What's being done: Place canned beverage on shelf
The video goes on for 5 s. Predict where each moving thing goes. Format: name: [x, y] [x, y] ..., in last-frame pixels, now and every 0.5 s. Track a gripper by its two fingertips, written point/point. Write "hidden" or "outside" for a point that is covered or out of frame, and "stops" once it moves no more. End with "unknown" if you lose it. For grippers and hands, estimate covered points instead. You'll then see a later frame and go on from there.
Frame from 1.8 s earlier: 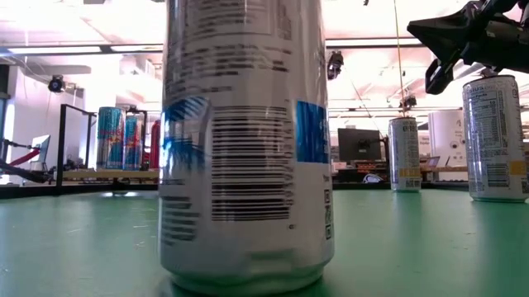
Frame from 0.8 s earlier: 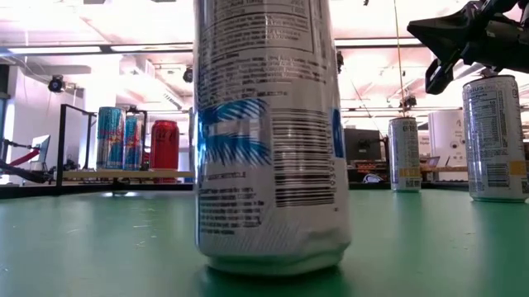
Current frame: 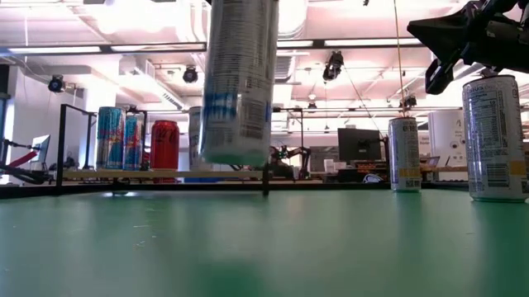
white and blue Celsius can: [239, 78] [250, 96] [260, 115] [267, 132] [258, 143] [253, 149] stops
robot's left gripper: [235, 20]/[272, 6] [246, 63]/[279, 57] [253, 87]/[282, 83] [246, 101]/[274, 98] [238, 115]/[267, 115] [237, 113]/[271, 115] [235, 101]/[279, 108] [244, 90]/[274, 98] [239, 95]/[256, 89] [232, 111]/[241, 103] [245, 117]/[256, 111]

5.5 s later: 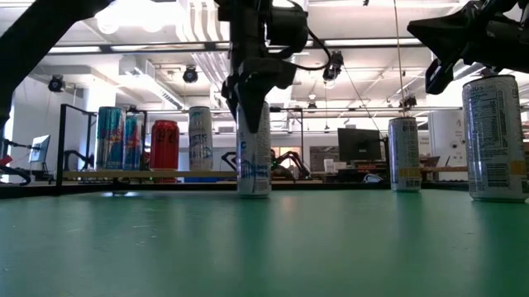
white and blue Celsius can: [254, 149] [252, 144] [240, 141] [237, 146] stops
robot's left gripper: [246, 136]/[253, 133] [238, 128]/[257, 126] [223, 126]/[253, 127] [219, 134]/[250, 136] [217, 134]/[254, 135] [209, 111]/[252, 111] [140, 56]/[175, 53] [132, 81]/[145, 58] [151, 91]/[148, 77] [152, 90]/[149, 75] [153, 96]/[150, 83]

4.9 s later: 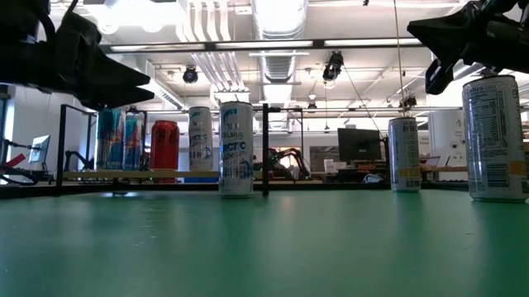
robot's left gripper: [153, 94]/[150, 81] [151, 95]/[148, 82] [142, 72]/[137, 49] [139, 63]/[133, 37] [141, 67]/[136, 43] [143, 73]/[139, 51] [144, 75]/[139, 54] [135, 57]/[129, 29] [134, 55]/[127, 25] [135, 57]/[129, 29] [137, 60]/[131, 33]
robot's right gripper: [407, 29]/[407, 29] [407, 29]/[407, 29] [407, 29]/[407, 29] [407, 29]/[407, 29] [407, 27]/[407, 27] [408, 25]/[408, 25] [406, 35]/[406, 35] [406, 38]/[406, 38] [396, 45]/[396, 45] [415, 81]/[415, 81] [414, 92]/[414, 92]

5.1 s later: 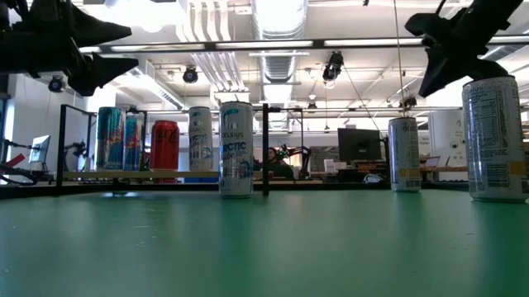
robot's right gripper: [416, 92]/[416, 92] [413, 89]/[413, 89] [416, 93]/[416, 93] [410, 92]/[420, 98] [406, 92]/[433, 106] [415, 79]/[447, 84] [408, 91]/[437, 92] [386, 104]/[415, 104] [381, 109]/[417, 109] [380, 131]/[415, 128] [380, 132]/[405, 132]

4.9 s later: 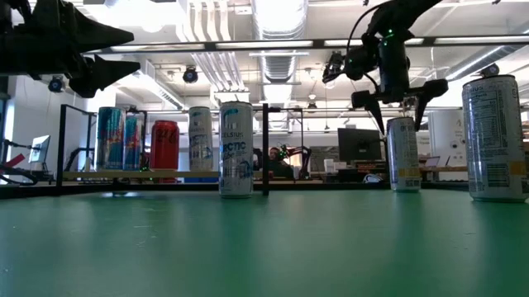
white and orange Celsius can: [403, 154] [383, 154] [365, 152] [365, 151] [370, 150] [367, 151] [362, 152] stops
robot's right gripper: [379, 133]/[409, 132] [375, 130]/[396, 132] [358, 121]/[364, 127] [367, 120]/[356, 124] [372, 120]/[359, 124] [369, 119]/[360, 125] [354, 118]/[362, 124] [356, 115]/[369, 123] [353, 110]/[386, 117] [337, 108]/[370, 112] [342, 113]/[368, 116]

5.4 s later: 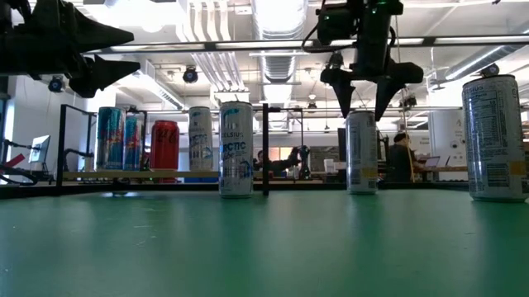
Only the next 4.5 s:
white and orange Celsius can: [361, 153] [361, 153] [355, 146] [349, 139] [346, 138] [374, 140] [374, 149] stops
robot's right gripper: [343, 115]/[369, 119] [342, 124]/[368, 128] [345, 125]/[366, 128] [333, 111]/[354, 118] [343, 101]/[342, 112] [375, 104]/[357, 114] [374, 115]/[355, 124] [372, 114]/[350, 126] [368, 104]/[360, 121] [357, 95]/[375, 113]

